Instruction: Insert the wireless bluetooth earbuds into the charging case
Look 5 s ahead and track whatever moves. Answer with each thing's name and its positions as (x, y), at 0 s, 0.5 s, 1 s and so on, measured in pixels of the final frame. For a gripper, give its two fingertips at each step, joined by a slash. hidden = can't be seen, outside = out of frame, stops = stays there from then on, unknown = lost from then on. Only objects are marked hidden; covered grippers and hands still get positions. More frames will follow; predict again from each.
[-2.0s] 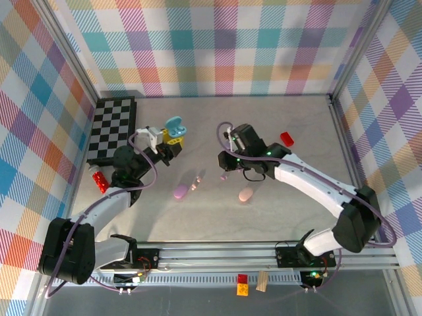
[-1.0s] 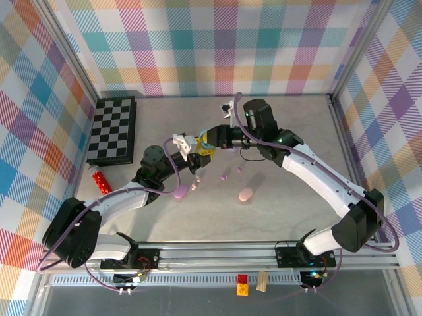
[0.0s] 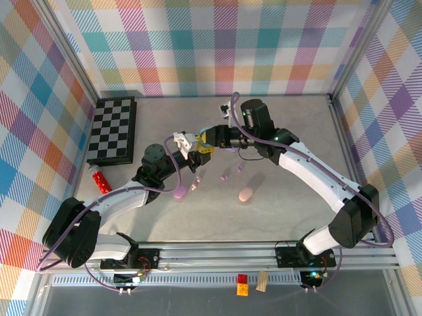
blue charging case: (208, 138) (209, 139) (209, 141) (210, 142) (210, 138) (211, 138) (223, 140) (248, 153) (262, 168) stops
robot's left gripper: (209, 141)/(214, 147) (209, 141)/(214, 147) (210, 144)/(214, 152) (210, 144)/(214, 151) (209, 138)/(214, 145) (212, 138)/(216, 146) (211, 135)/(220, 152) (218, 151)/(228, 173) (226, 164)/(237, 185) (230, 173)/(247, 189) (235, 184)/(251, 197)
robot's right gripper: (203, 137)/(207, 137) (204, 136)/(210, 136) (206, 129)/(213, 127) (204, 130)/(212, 129) (221, 134)/(230, 137) (213, 136)/(215, 140) (220, 137)/(221, 139) (259, 152)/(261, 155) (265, 168)/(267, 171) (269, 163)/(281, 174) (282, 162)/(298, 171)

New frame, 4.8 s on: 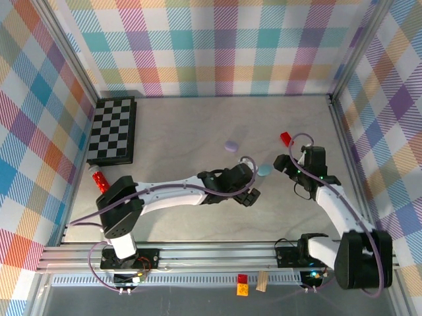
peach charging case: hidden hidden hidden hidden (245, 192) (247, 190) (247, 188) (246, 187) (245, 172) (245, 165) (245, 165)
robot's left gripper: (234, 179)/(253, 193) (238, 191)/(250, 202) (241, 192)/(248, 198) (239, 192)/(246, 198) (238, 190)/(243, 197) (241, 184)/(245, 192) (241, 183)/(245, 192) (240, 182)/(244, 192) (230, 170)/(240, 191) (230, 163)/(240, 183) (243, 161)/(248, 175)
robot's right gripper: (278, 162)/(293, 171) (283, 169)/(299, 177) (283, 170)/(299, 178) (282, 172)/(298, 180) (265, 173)/(276, 180) (258, 177)/(264, 184) (247, 185)/(252, 190) (249, 184)/(250, 186) (250, 171)/(251, 173) (251, 163)/(251, 165) (253, 162)/(252, 164)

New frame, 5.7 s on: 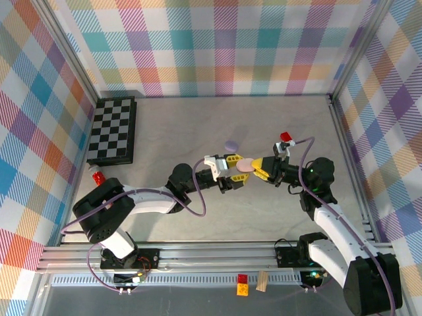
peach charging case: (245, 165) (245, 165) (245, 165) (245, 165) (245, 165) (245, 165) (245, 166) (243, 166) (237, 171) (236, 173) (235, 174)
robot's left gripper: (246, 161)/(250, 174) (246, 161)/(250, 174) (246, 161)/(250, 175) (247, 161)/(251, 175) (247, 161)/(251, 174) (247, 161)/(251, 174) (248, 163)/(250, 173) (243, 164)/(246, 172) (238, 169)/(240, 177) (237, 172)/(239, 181) (237, 172)/(239, 181)
robot's right gripper: (253, 164)/(252, 166) (253, 164)/(252, 166) (253, 164)/(252, 166) (253, 164)/(252, 166) (253, 164)/(252, 166) (253, 164)/(252, 166) (253, 164)/(252, 166) (254, 156)/(256, 162) (245, 183)/(253, 166) (234, 183)/(243, 162) (235, 174)/(247, 153)

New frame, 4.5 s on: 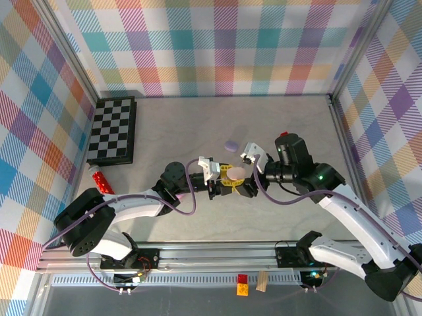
peach charging case: (236, 173) (235, 174) (234, 174) (233, 174) (233, 173) (233, 173) (232, 174) (225, 171) (200, 157) (179, 146) (171, 142)
robot's left gripper: (237, 172)/(239, 181) (237, 172)/(239, 181) (237, 173)/(239, 182) (236, 174)/(237, 183) (235, 175)/(236, 183) (235, 176)/(236, 185) (235, 178)/(235, 187) (231, 175)/(232, 184) (203, 160)/(206, 167) (179, 148)/(184, 154) (175, 145)/(179, 151)
robot's right gripper: (234, 183)/(243, 162) (235, 174)/(247, 153) (235, 166)/(248, 146) (233, 173)/(244, 151) (231, 180)/(241, 157) (234, 168)/(246, 146) (230, 174)/(240, 153) (241, 166)/(254, 146) (245, 157)/(257, 159) (215, 172)/(227, 175) (192, 171)/(203, 172)

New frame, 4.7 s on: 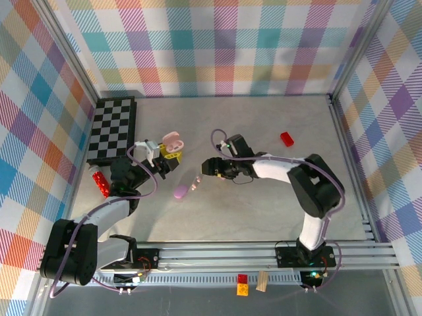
peach charging case: (173, 142) (171, 141) (168, 140) (166, 139) (164, 138) (163, 137) (165, 138) (178, 146) (183, 149) stops
peach earbud: (198, 180) (198, 180) (198, 181) (198, 182) (198, 182) (201, 183) (219, 185) (243, 188) (251, 189) stops
robot's left gripper: (176, 146)/(180, 151) (172, 144)/(177, 149) (170, 143)/(175, 148) (167, 141)/(172, 147) (166, 140)/(171, 146) (166, 140)/(171, 146) (167, 141)/(172, 146) (185, 151)/(189, 158) stops
robot's right gripper: (202, 172)/(214, 174) (190, 171)/(200, 172) (190, 181)/(199, 181) (195, 181)/(204, 179) (195, 178)/(200, 177) (196, 181)/(198, 181) (214, 181)/(216, 181) (251, 186)/(252, 186) (248, 184)/(255, 187) stops

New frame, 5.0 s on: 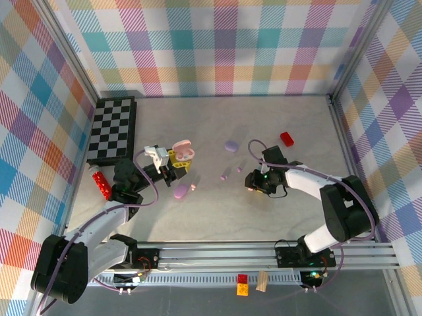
peach charging case: (183, 150) (178, 147) (173, 143) (171, 141) (171, 141) (171, 141) (182, 146) (208, 155) (222, 161) (228, 165) (228, 165)
peach earbud: (251, 189) hidden hidden hidden hidden hidden hidden hidden (235, 169) stops
robot's left gripper: (187, 154)/(191, 161) (187, 154)/(191, 161) (178, 147)/(183, 153) (173, 144)/(179, 150) (173, 144)/(179, 150) (173, 144)/(178, 150) (185, 150)/(189, 156) (209, 158)/(212, 166) (223, 164)/(224, 172) (229, 169)/(230, 177) (229, 168)/(230, 176)
robot's right gripper: (247, 185)/(255, 188) (241, 190)/(249, 192) (243, 187)/(253, 186) (243, 188)/(250, 184) (247, 189)/(251, 187) (248, 188)/(251, 186) (249, 182)/(253, 181) (246, 171)/(248, 171) (236, 165)/(237, 165) stops

